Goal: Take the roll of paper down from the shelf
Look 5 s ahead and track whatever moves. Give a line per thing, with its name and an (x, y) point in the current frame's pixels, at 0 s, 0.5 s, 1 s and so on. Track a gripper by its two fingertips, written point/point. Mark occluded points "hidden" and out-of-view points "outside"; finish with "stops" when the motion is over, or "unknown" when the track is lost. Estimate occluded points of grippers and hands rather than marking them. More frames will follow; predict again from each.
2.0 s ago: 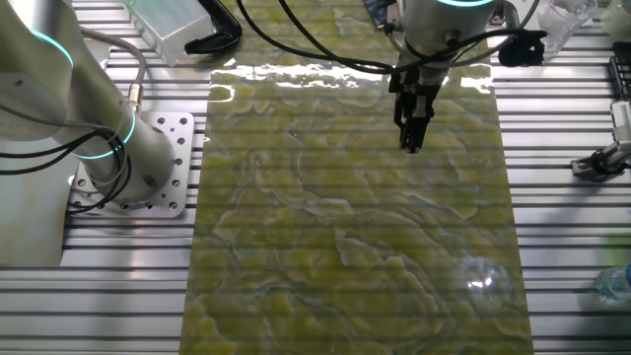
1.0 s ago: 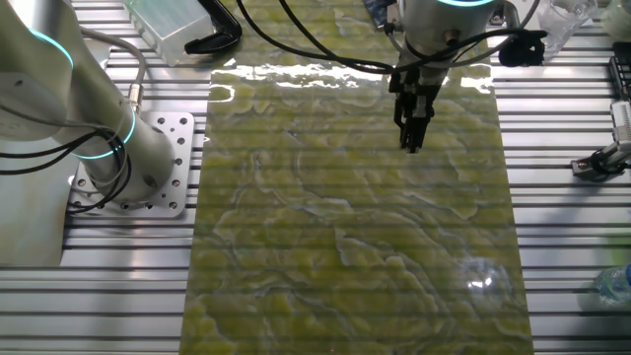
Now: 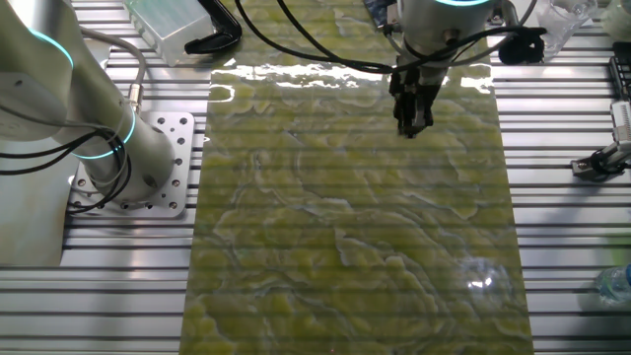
gripper: (400, 112)/(403, 135) (405, 122)/(405, 122) (407, 120)/(407, 120) (410, 114)/(410, 114) (420, 103)/(420, 103) (427, 81)/(427, 81) (435, 60)/(435, 60) stops

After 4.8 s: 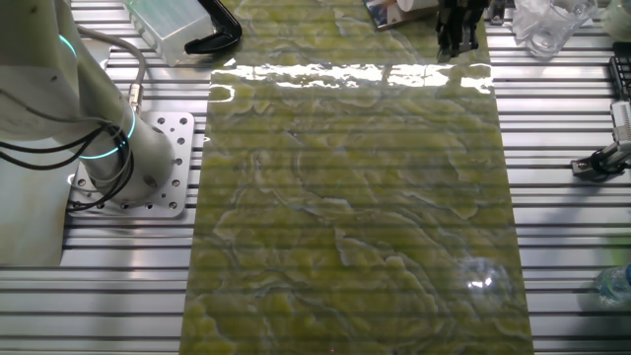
gripper: (440, 61)/(440, 61) (441, 61)/(441, 61) (439, 64)/(439, 64) (439, 64)/(439, 64) (440, 64)/(440, 64) (441, 63)/(441, 63) (445, 46)/(447, 50) (461, 19)/(470, 34) (478, 0)/(487, 16) stops

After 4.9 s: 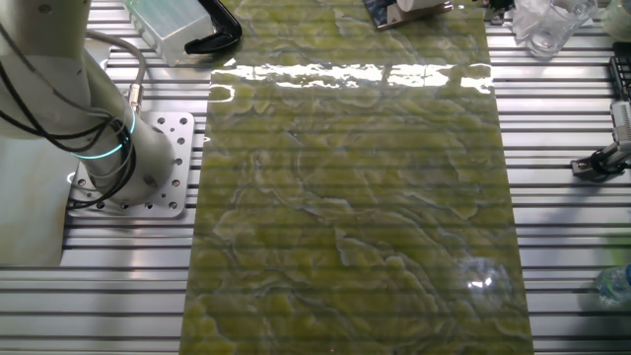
gripper: (476, 2)/(487, 17) outside/(483, 5) outside outside stops

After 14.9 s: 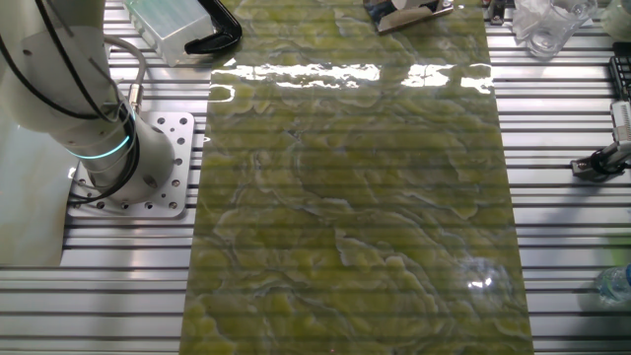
white paper roll: (412, 0) (406, 0) (400, 0) (394, 0) (387, 0) (381, 0) (375, 1) (370, 2) (364, 5) (356, 9) (370, 17)
gripper: outside outside outside outside outside outside outside outside/(375, 0) outside/(368, 6) outside/(364, 15) outside/(383, 23)

